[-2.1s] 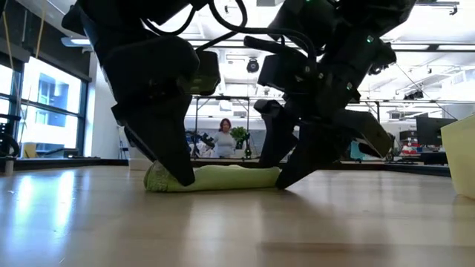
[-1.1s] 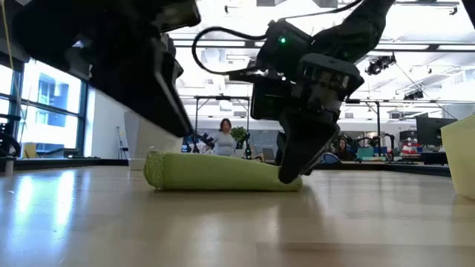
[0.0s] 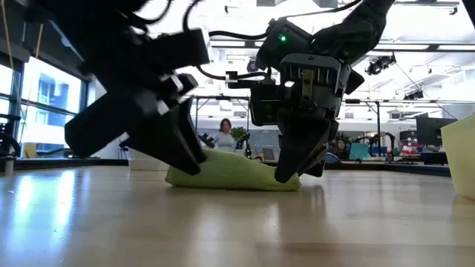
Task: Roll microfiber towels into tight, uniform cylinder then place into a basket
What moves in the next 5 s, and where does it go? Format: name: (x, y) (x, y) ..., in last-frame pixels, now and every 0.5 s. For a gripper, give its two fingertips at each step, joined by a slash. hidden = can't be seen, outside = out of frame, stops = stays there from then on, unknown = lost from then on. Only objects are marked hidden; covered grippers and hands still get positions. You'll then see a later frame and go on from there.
light green microfiber towel: (231, 172) (229, 172) (227, 173) (226, 173) (227, 175) (219, 176) (225, 168) (229, 170) (232, 176) (234, 179) (233, 173)
robot's left gripper: (204, 141)/(200, 150) (193, 141)/(186, 146) (196, 128)/(186, 138) (192, 135)/(177, 146) (189, 147)/(174, 160) (171, 166)/(169, 167) (168, 164)/(168, 164) (179, 152)/(179, 152) (185, 163)/(185, 163) (193, 160)/(193, 159) (189, 156)/(189, 154)
robot's right gripper: (281, 182)/(281, 182) (282, 183)/(282, 183) (283, 184)/(283, 184) (284, 184)/(284, 184) (284, 184)/(284, 184) (281, 183)/(281, 183) (285, 124)/(282, 124) (324, 134)/(301, 127) (303, 174)/(286, 162) (306, 186)/(285, 173) (306, 197)/(303, 195)

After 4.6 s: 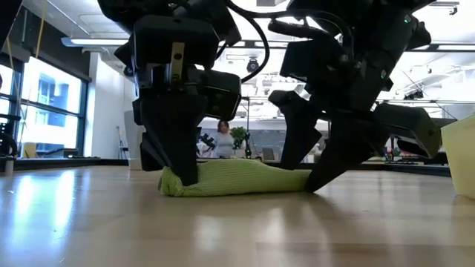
light green microfiber towel: (235, 179) (232, 172) (239, 170) (245, 170) (246, 170) (248, 171) (255, 173) (262, 175) (245, 170) (252, 170) (257, 171)
robot's left gripper: (193, 160)/(193, 159) (186, 155)/(187, 153) (176, 122)/(175, 114) (157, 111)/(143, 101) (197, 89)/(185, 84) (207, 124)/(193, 124) (224, 132)/(218, 134) (215, 169)/(208, 169) (187, 181)/(191, 173) (219, 171)/(225, 165) (221, 170)/(227, 164)
robot's right gripper: (308, 194)/(285, 180) (306, 197)/(304, 196) (327, 191)/(326, 191) (321, 175)/(321, 175) (317, 170)/(317, 170) (316, 171)/(316, 171) (316, 171)/(316, 171) (314, 163)/(311, 171) (319, 121)/(291, 124) (311, 146)/(287, 133) (311, 156)/(293, 143)

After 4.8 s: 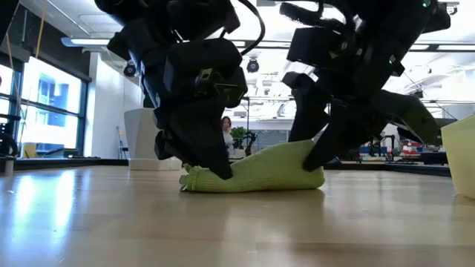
light green microfiber towel: (256, 171) (259, 171) (261, 171) (261, 171) (255, 171) (249, 168) (247, 166) (246, 165) (246, 166) stops
robot's right gripper: (304, 166)/(288, 153) (319, 154)/(298, 142) (349, 172)/(325, 163) (307, 124)/(292, 120) (300, 151)/(287, 146) (285, 155)/(276, 148) (286, 142)/(276, 138) (278, 149)/(271, 142) (284, 153)/(276, 146) (281, 156)/(274, 150) (286, 179)/(275, 171)

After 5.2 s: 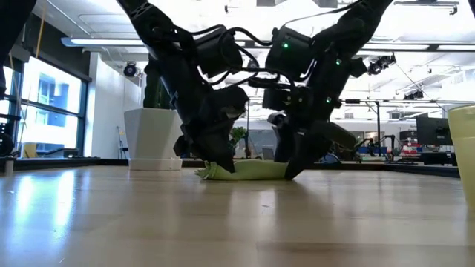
light green microfiber towel: (244, 171) (243, 170) (258, 165) (258, 166) (257, 167) (256, 169) (255, 170) (247, 170) (244, 170) (240, 171) (236, 172)
robot's left gripper: (227, 165)/(230, 163) (223, 141)/(225, 138) (206, 145)/(206, 146) (219, 108)/(218, 111) (230, 131)/(229, 134) (229, 150)/(230, 151) (224, 162)/(224, 161) (216, 160)/(216, 159) (213, 164)/(213, 163) (214, 164)/(215, 163) (213, 160)/(214, 158)
robot's right gripper: (287, 181)/(276, 174) (289, 185)/(288, 185) (304, 167)/(304, 167) (313, 182)/(313, 182) (311, 182)/(311, 183) (309, 182)/(309, 183) (315, 154)/(307, 162) (297, 137)/(284, 133) (291, 175)/(278, 164) (289, 171)/(275, 155) (291, 191)/(282, 179)

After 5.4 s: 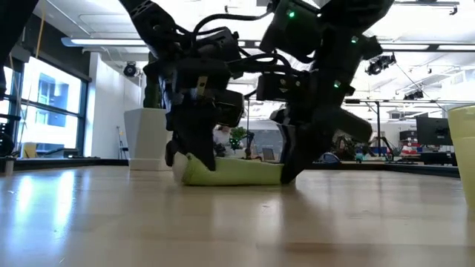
light green microfiber towel: (233, 172) (229, 171) (242, 168) (253, 165) (254, 169) stops
robot's left gripper: (212, 158)/(214, 154) (177, 163)/(176, 158) (153, 140)/(149, 138) (202, 103)/(194, 102) (219, 145)/(214, 151) (220, 170)/(218, 171) (212, 172)/(213, 170) (214, 172)/(215, 169) (219, 171)/(220, 168) (220, 171)/(221, 168) (226, 161)/(228, 157)
robot's right gripper: (295, 195)/(294, 195) (290, 192)/(290, 192) (305, 181)/(305, 181) (306, 157)/(306, 157) (308, 166)/(308, 166) (316, 161)/(313, 174) (329, 150)/(318, 155) (319, 146)/(310, 139) (309, 123)/(293, 118) (313, 173)/(299, 165) (315, 189)/(308, 184)

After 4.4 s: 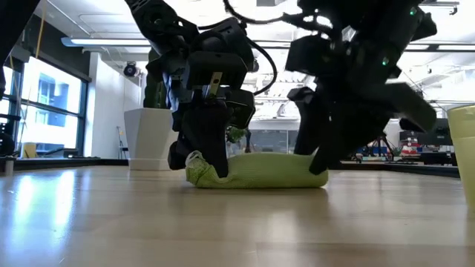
light green microfiber towel: (257, 171) (256, 170) (256, 169) (262, 171) (271, 173) (273, 174) (264, 170) (250, 166) (251, 168) (252, 170) (253, 174)
translucent yellow plastic basket: (465, 154) (465, 154) (465, 154) (465, 154) (465, 154) (465, 154) (465, 154) (463, 154) (453, 156) (443, 157) (452, 157)
robot's left gripper: (220, 171)/(221, 168) (227, 163)/(228, 160) (204, 160)/(203, 150) (187, 125)/(178, 126) (232, 129)/(225, 137) (228, 170)/(224, 174) (199, 178)/(199, 172) (206, 165)/(207, 163) (208, 165)/(209, 163) (210, 163)/(211, 161) (206, 162)/(207, 160)
robot's right gripper: (311, 169)/(296, 160) (316, 189)/(305, 182) (317, 191)/(317, 191) (325, 184)/(325, 184) (322, 175)/(322, 175) (320, 172)/(319, 176) (317, 135)/(306, 143) (303, 124)/(287, 116) (310, 136)/(293, 129) (305, 161)/(285, 150) (359, 181)/(334, 175)

